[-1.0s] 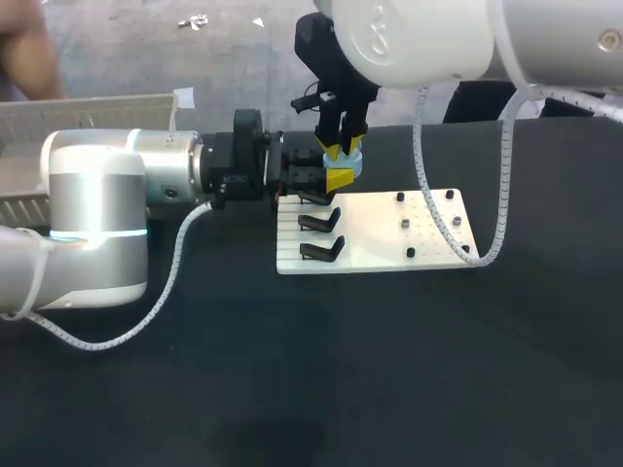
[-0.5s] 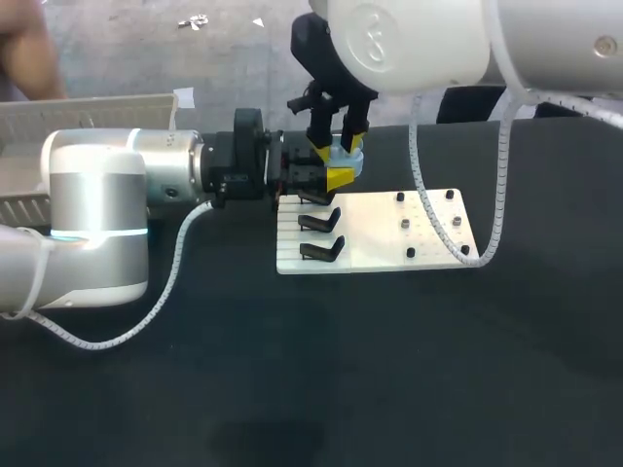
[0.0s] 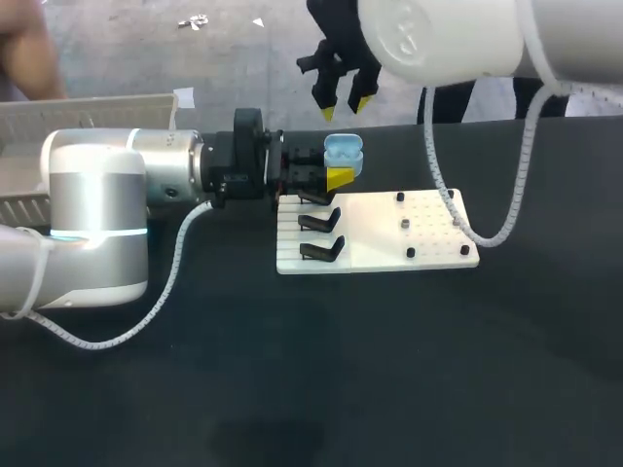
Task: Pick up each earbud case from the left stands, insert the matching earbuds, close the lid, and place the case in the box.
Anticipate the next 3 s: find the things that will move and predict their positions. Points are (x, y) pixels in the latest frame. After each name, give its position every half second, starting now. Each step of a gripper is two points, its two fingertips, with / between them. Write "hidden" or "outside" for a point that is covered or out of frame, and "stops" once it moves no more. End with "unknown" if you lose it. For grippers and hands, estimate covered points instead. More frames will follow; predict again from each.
light blue earbud case: (344, 159) (344, 160) (333, 153) (256, 129) (141, 100) (109, 129) (142, 175)
robot's left gripper: (353, 160)/(353, 171) (353, 161)/(353, 172) (352, 159)/(352, 170) (275, 116)/(278, 127) (148, 99)/(154, 109) (112, 131)/(119, 139) (127, 140)/(139, 151)
robot's right gripper: (330, 117)/(353, 110) (341, 133)/(363, 128) (337, 132)/(360, 128) (364, 135)/(424, 138) (354, 158)/(415, 163) (347, 168)/(407, 174) (350, 163)/(410, 169)

